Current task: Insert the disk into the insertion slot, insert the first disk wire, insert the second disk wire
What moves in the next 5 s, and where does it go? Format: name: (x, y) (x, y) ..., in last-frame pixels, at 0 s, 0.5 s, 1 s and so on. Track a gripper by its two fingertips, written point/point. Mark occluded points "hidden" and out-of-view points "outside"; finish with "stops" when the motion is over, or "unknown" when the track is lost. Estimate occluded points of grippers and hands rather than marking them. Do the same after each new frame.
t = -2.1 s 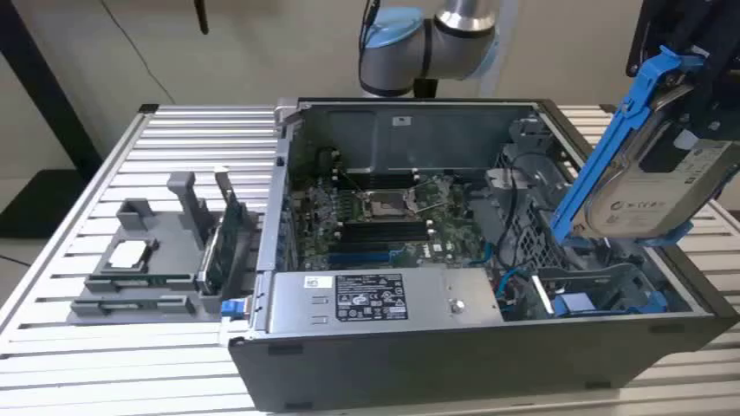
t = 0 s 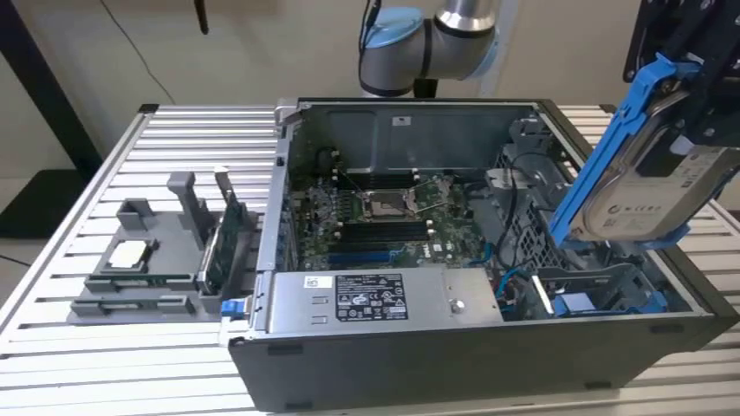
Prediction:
hard disk in blue caddy: (665, 159) (660, 165) (656, 170) (652, 176) (647, 181) (644, 184) (642, 186) (642, 187) (640, 192) (638, 195) (636, 198)
gripper: (631, 152)/(649, 171) (628, 156)/(646, 175) (625, 162)/(642, 181) (621, 168)/(638, 187) (618, 173)/(634, 192) (615, 177)/(631, 196) (614, 178)/(630, 197) (613, 180)/(630, 199) (611, 183)/(627, 202) (609, 187)/(625, 206) (607, 190)/(623, 209)

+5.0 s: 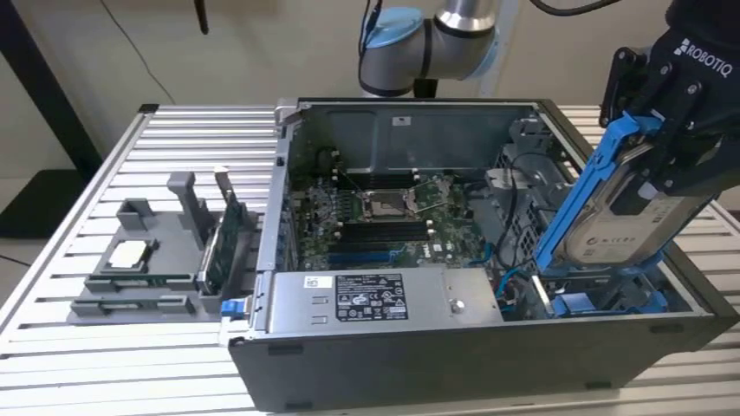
hard disk in blue caddy: (636, 198) (635, 199) (633, 200) (632, 202) (631, 204) (630, 206) (629, 208) (632, 213) (634, 218) (637, 223) (636, 228)
gripper: (607, 190)/(623, 209) (606, 191)/(622, 210) (605, 192)/(621, 211) (605, 194)/(620, 213) (603, 196)/(618, 215) (602, 198)/(617, 217) (600, 201)/(615, 220) (605, 204)/(620, 223) (611, 208)/(626, 227) (612, 213)/(627, 232) (609, 216)/(624, 235)

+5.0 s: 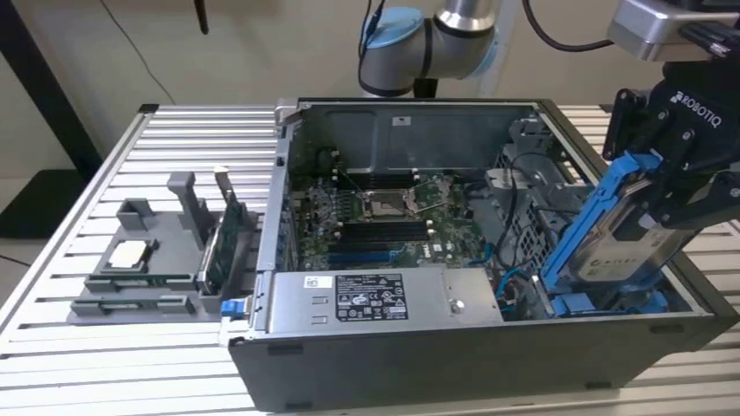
hard disk in blue caddy: (636, 228) (633, 230) (632, 233) (629, 238) (624, 244) (620, 248) (618, 250) (617, 251) (617, 251) (584, 292) (570, 310)
gripper: (609, 216)/(624, 235) (607, 217)/(621, 235) (605, 220)/(619, 239) (602, 226)/(616, 244) (598, 232)/(612, 251) (594, 237)/(607, 255) (593, 238)/(605, 257) (593, 238)/(605, 257) (593, 238)/(605, 257) (590, 234)/(608, 261) (588, 230)/(612, 264)

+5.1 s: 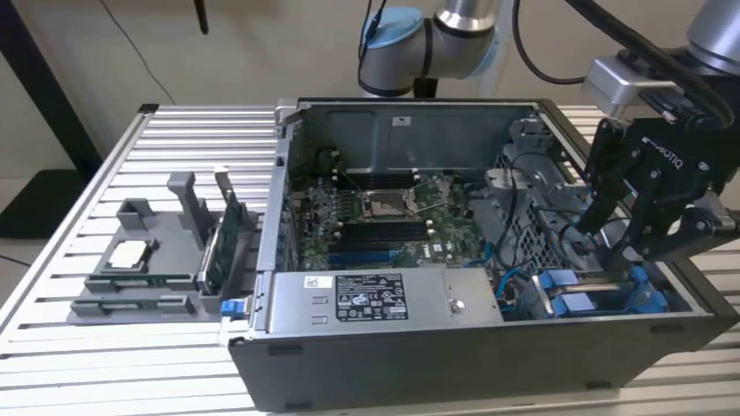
gripper: (588, 230)/(612, 264) (590, 227)/(614, 262) (591, 223)/(615, 257) (592, 217)/(617, 251) (594, 211)/(619, 245) (593, 207)/(618, 240) (589, 201)/(613, 233) (585, 196)/(608, 228) (583, 198)/(606, 229) (580, 205)/(602, 236) (581, 209)/(602, 240)

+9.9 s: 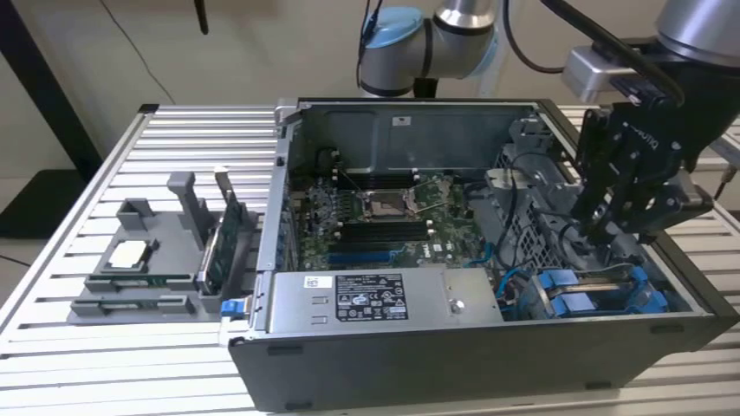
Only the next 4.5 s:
gripper: (581, 216)/(598, 241) (580, 217)/(596, 240) (583, 222)/(592, 235) (584, 224)/(591, 234) (585, 225)/(590, 232) (585, 226)/(589, 233) (584, 228)/(589, 235) (585, 232)/(589, 239) (588, 236)/(592, 243) (592, 240)/(596, 247)

